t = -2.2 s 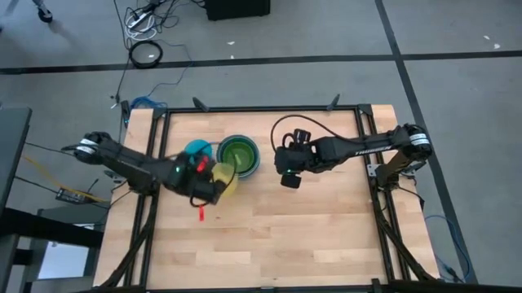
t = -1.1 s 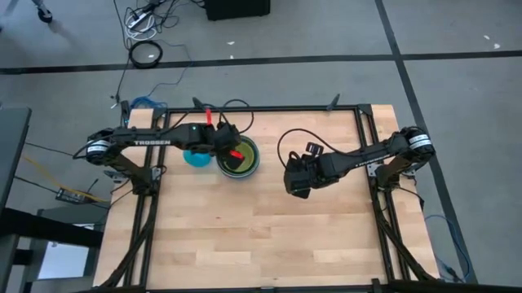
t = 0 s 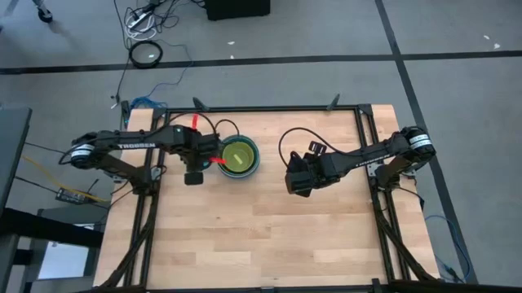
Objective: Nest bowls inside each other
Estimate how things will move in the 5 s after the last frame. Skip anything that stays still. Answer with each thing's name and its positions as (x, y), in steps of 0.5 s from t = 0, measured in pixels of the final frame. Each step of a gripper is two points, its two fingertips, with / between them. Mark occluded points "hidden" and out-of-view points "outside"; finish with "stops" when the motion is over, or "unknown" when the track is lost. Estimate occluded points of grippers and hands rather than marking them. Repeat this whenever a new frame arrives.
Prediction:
blue bowl: hidden hidden hidden hidden hidden hidden (232, 144) (237, 153) stops
robot's left gripper: (201, 161)/(201, 167) (198, 164)/(198, 169) (202, 161)/(203, 166) (202, 156)/(203, 161) (202, 156)/(202, 159) (203, 147)/(203, 147) (235, 158)/(235, 158) (240, 167)/(240, 167) (240, 170)/(241, 172) (241, 170)/(242, 172) (244, 166)/(245, 168)

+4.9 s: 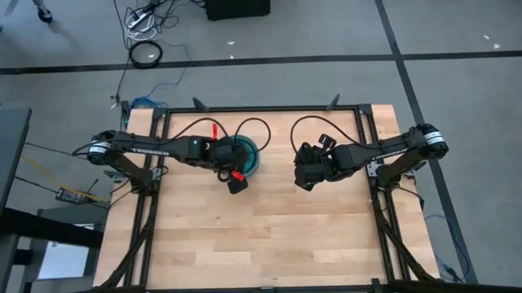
robot's left gripper: (245, 166)/(245, 168) (244, 168)/(245, 170) (232, 152)/(231, 156) (206, 102)/(206, 105) (176, 125)/(176, 128) (180, 143)/(180, 146) (177, 146)/(177, 149) (191, 154)/(191, 156) (203, 165)/(203, 167) stops
robot's right gripper: (303, 160)/(307, 155) (301, 161)/(304, 155) (261, 183)/(260, 175) (314, 113)/(312, 103) (343, 132)/(340, 123) (338, 149)/(336, 141) (356, 154)/(353, 147) (344, 163)/(342, 156) (330, 171)/(329, 164) (326, 173)/(324, 167) (326, 174)/(324, 168)

